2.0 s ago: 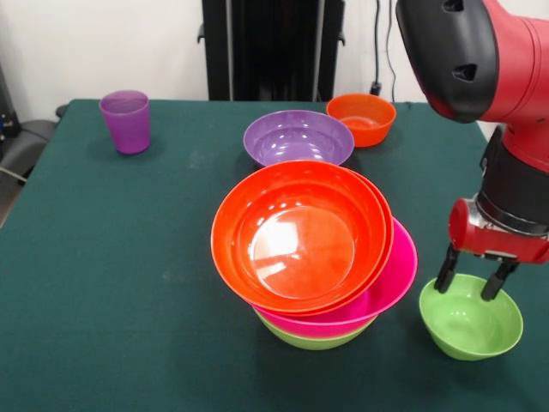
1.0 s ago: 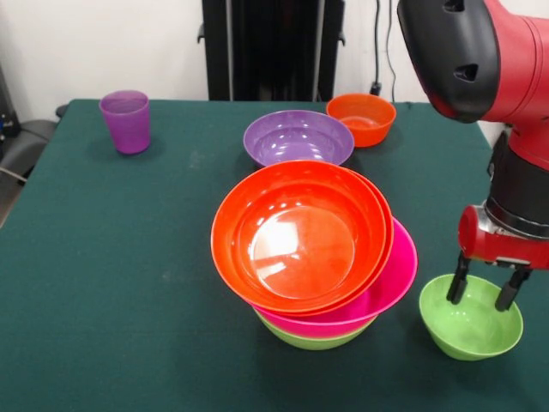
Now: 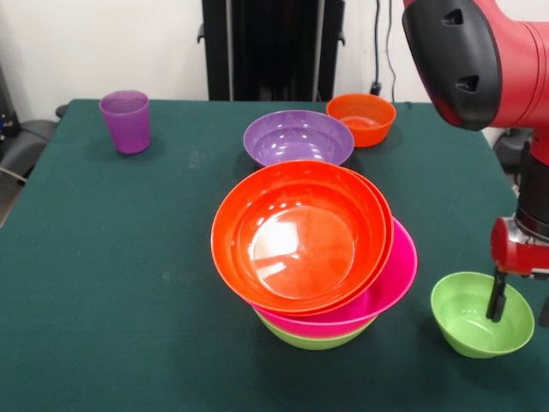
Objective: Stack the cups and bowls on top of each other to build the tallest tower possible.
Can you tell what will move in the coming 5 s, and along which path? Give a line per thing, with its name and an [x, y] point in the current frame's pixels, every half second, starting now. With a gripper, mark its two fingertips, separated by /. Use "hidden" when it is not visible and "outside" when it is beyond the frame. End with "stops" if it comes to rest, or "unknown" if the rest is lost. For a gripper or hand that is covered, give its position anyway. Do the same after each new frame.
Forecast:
small green bowl: [482, 315] [482, 315] [482, 315] [479, 315] [477, 312] [460, 307] [454, 311] [443, 249] [445, 190] [457, 169] [458, 152]
robot gripper: [493, 320]/[544, 325] [508, 320]/[547, 324] [503, 314]/[547, 319] [479, 308]/[528, 314] [465, 302]/[514, 308] [479, 307]/[503, 311] [482, 307]/[500, 310] [466, 244]/[484, 250] [471, 185]/[490, 193] [487, 162]/[507, 172] [490, 143]/[510, 154]

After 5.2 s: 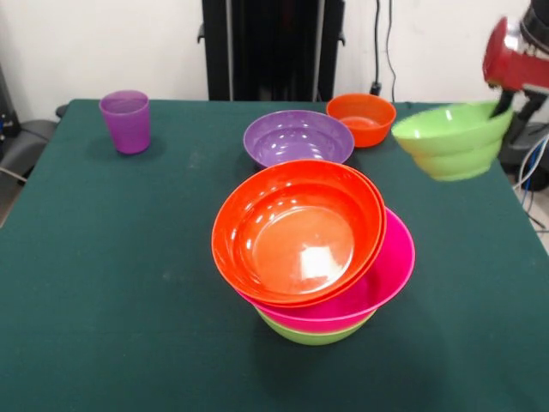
small green bowl: [454, 140] [437, 46] [433, 6] [404, 13] [355, 54] [312, 116] [281, 148] [272, 158] [280, 165] [296, 180] [312, 195]
robot gripper: [486, 130]/[506, 142] [471, 41]/[492, 55] [478, 1]/[501, 15] [451, 12]/[475, 26] [398, 57]/[422, 68] [357, 119]/[379, 128] [322, 151]/[342, 159] [310, 160]/[330, 167] [317, 167]/[336, 173] [332, 180]/[351, 187] [346, 193]/[365, 200]

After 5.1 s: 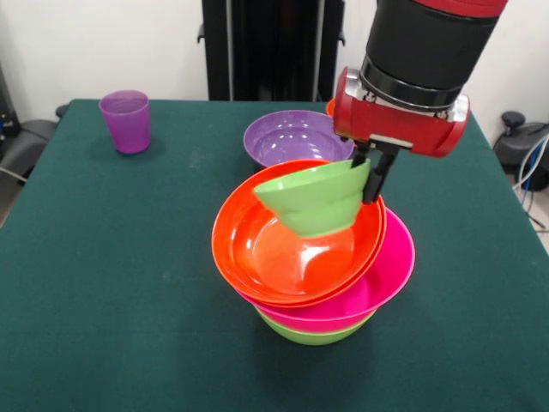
small green bowl: [315, 197] [321, 241] [283, 264] stops
robot gripper: [348, 196]/[368, 203] [338, 200]/[396, 212] [344, 206]/[402, 216] [349, 206]/[407, 215] [361, 182]/[419, 192] [395, 119]/[452, 133] [401, 68]/[457, 86] [374, 44]/[427, 64] [346, 49]/[396, 69] [323, 68]/[371, 86] [314, 82]/[360, 99]

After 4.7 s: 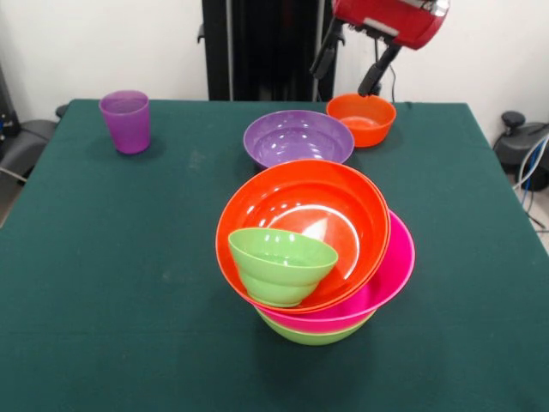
robot gripper: [316, 76]/[364, 94] [312, 85]/[358, 102] [312, 97]/[357, 113] [316, 120]/[360, 134] [325, 152]/[369, 164] [336, 166]/[379, 178] [346, 146]/[387, 159] [335, 106]/[375, 121] [311, 94]/[349, 110] [295, 117]/[334, 132] [307, 130]/[346, 144]

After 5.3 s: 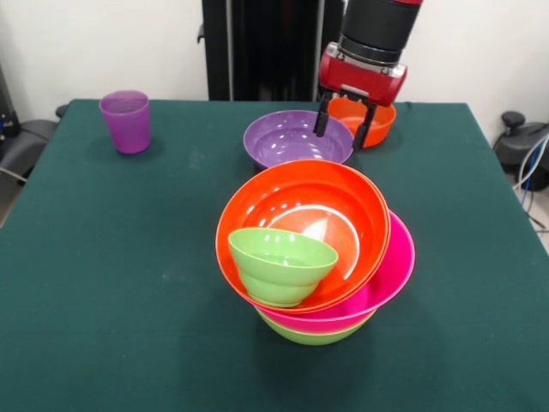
robot gripper: [318, 136]/[357, 148] [326, 138]/[364, 150] [323, 157]/[362, 168] [324, 176]/[358, 186] [331, 175]/[344, 178] [328, 167]/[341, 171] [328, 146]/[353, 154] [322, 136]/[360, 148] [318, 128]/[356, 140] [327, 101]/[364, 112] [347, 68]/[377, 76]

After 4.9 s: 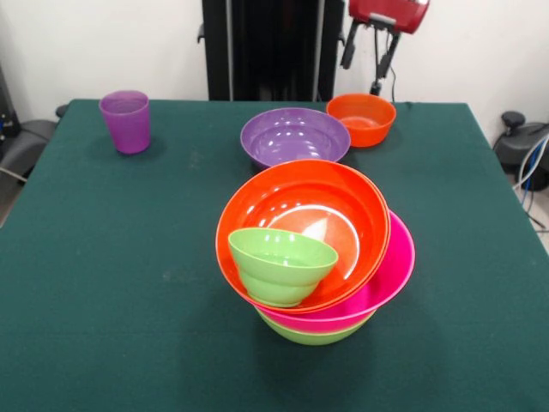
robot gripper: [345, 68]/[380, 77] [357, 70]/[367, 73] [353, 78]/[365, 82] [341, 84]/[364, 89] [329, 84]/[366, 92] [327, 86]/[363, 95] [324, 92]/[360, 101] [315, 102]/[347, 112] [310, 109]/[341, 118] [307, 116]/[337, 123] [306, 121]/[336, 126]

